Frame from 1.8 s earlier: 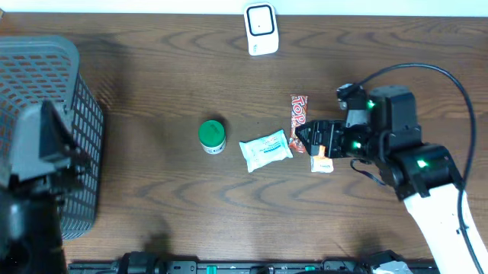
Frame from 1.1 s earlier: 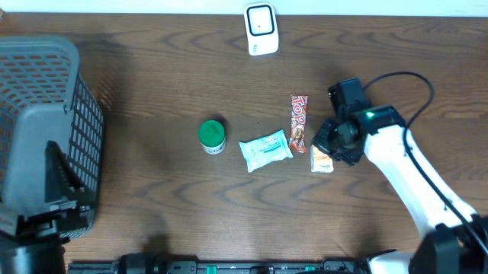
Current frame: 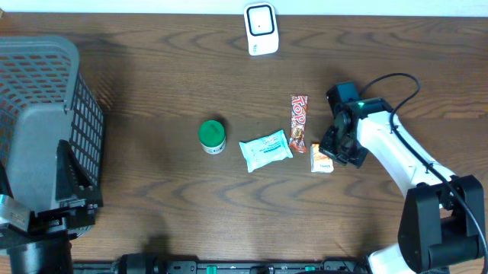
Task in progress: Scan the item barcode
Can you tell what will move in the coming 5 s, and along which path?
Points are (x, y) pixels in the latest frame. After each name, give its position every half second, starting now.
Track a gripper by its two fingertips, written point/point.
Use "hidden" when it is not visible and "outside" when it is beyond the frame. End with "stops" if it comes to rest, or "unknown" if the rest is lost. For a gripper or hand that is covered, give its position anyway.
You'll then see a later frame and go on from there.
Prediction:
small orange and white packet: (322, 158) (316, 156) (289, 144) (288, 145) hidden hidden hidden hidden (295, 157) (291, 171) (287, 166)
red snack bar: (298, 123) (298, 121) (295, 112) stops
robot's left gripper: outside/(59, 143) outside/(60, 143) outside/(60, 143) outside/(61, 143) outside/(64, 136) outside/(54, 134) outside/(53, 134) outside/(53, 134) outside/(54, 134) outside/(58, 130) outside/(33, 128)
robot's right gripper: (339, 157)/(339, 157) (340, 170)/(340, 170) (296, 153)/(297, 154) (278, 145)/(290, 150) (272, 136)/(303, 126) (276, 149)/(304, 130) (275, 150)/(301, 130) (279, 147)/(299, 137) (285, 155)/(305, 155) (277, 173)/(298, 176) (271, 166)/(292, 169)

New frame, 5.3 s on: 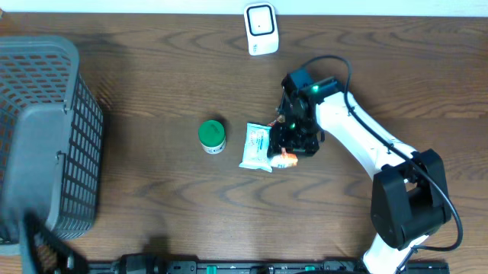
small orange and white packet: (284, 159) hidden (254, 9) hidden hidden hidden hidden hidden (462, 145) stops
robot's left gripper: outside/(18, 219) outside/(24, 253) outside/(45, 214) (12, 182)/(71, 174) (12, 181)/(72, 172) (2, 186)/(64, 177) outside/(58, 196) (1, 200)/(63, 193) outside/(58, 196) outside/(39, 210) outside/(34, 208)
robot's right gripper: (270, 154)/(289, 155) (267, 50)/(287, 48) (251, 9)/(269, 4) (259, 18)/(276, 15) (252, 22)/(270, 18) (283, 36)/(301, 31) (425, 83)/(445, 88) (458, 131)/(486, 151) (434, 85)/(463, 113) (307, 66)/(347, 79) (264, 121)/(298, 128)

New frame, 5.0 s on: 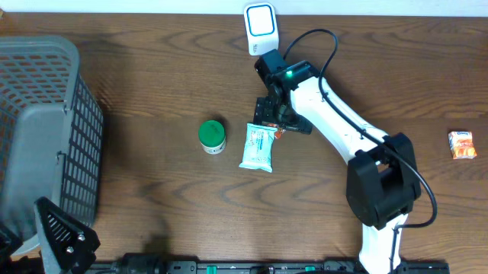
red snack bar: (294, 113) (294, 113) (294, 119) (295, 134) (268, 132) (246, 140) (232, 155) (233, 155) (235, 155) (236, 155) (244, 148)
light teal wipes pack: (258, 148) (258, 148) (258, 149) (258, 152) (258, 154) (258, 154) (258, 154) (263, 156) (267, 158) (270, 159) (270, 159)
robot's left gripper: outside/(34, 208) outside/(35, 207) outside/(33, 226) outside/(33, 226) outside/(34, 225) outside/(34, 225) outside/(34, 225) outside/(37, 221) outside/(40, 218) stops
robot's right gripper: (264, 121)/(298, 128) (269, 115)/(291, 126) (274, 121)/(289, 129) (296, 151)/(296, 151) (260, 143)/(260, 143) (238, 153)/(238, 153) (224, 162)/(224, 162) (260, 135)/(262, 137) (260, 133)/(260, 133) (230, 156)/(230, 156) (232, 154)/(233, 155)

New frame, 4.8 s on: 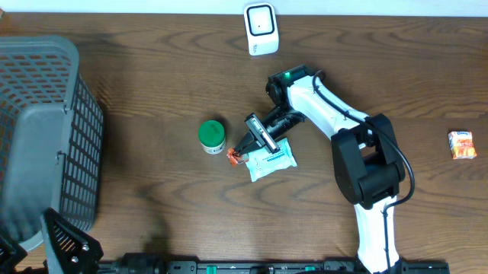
red snack bar: (238, 155) (253, 139) (257, 138) (260, 138) (261, 139) (263, 140) stops
robot's left gripper: outside/(41, 218) outside/(44, 214) outside/(57, 197) (0, 205)/(58, 196) (30, 191)/(83, 181) (52, 189)/(101, 179) (56, 189)/(104, 179) stops
robot's right gripper: (231, 156)/(231, 156) (264, 124)/(266, 130) (302, 126)/(302, 126) (251, 114)/(251, 114) (236, 135)/(236, 135) (242, 142)/(242, 142) (256, 140)/(256, 140) (264, 136)/(267, 136) (273, 128)/(288, 119) (261, 149)/(261, 149) (290, 172)/(290, 172)

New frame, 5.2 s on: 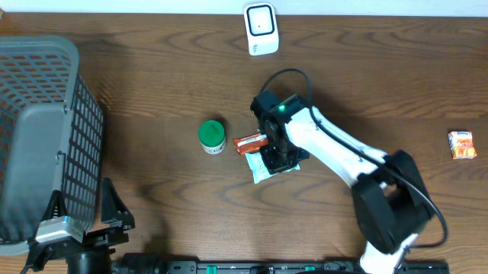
light teal wipes pack: (272, 162) (272, 162) (272, 162) (271, 163) (274, 160) (319, 129) (341, 122) (304, 161) (301, 165) (300, 166) (305, 167)
robot's right gripper: (279, 168)/(279, 168) (260, 148)/(260, 148) (268, 152)/(295, 150) (276, 162)/(301, 159) (279, 170)/(279, 170) (339, 135)/(339, 135) (357, 136)/(357, 136) (257, 223)/(271, 202) (241, 200)/(260, 188) (265, 165)/(265, 165) (275, 169)/(275, 169)

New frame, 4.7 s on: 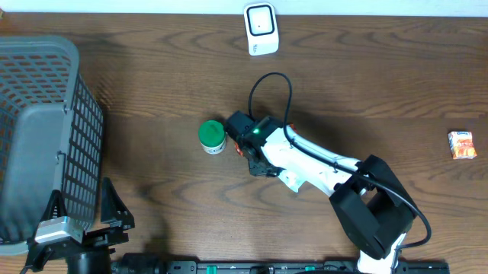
light teal wipes pack: (300, 166) (309, 167) (316, 170) (314, 164) (319, 156) (319, 156) (316, 157) (299, 162) (297, 160) (308, 157) (305, 162)
robot's right gripper: (274, 164)/(274, 164) (293, 186)/(293, 186) (292, 179)/(292, 179) (289, 191)/(289, 191) (317, 177)/(321, 178) (322, 136)/(356, 144) (324, 144)/(348, 148) (306, 158)/(306, 158) (311, 149)/(311, 149) (316, 140)/(316, 140) (307, 161)/(333, 159)

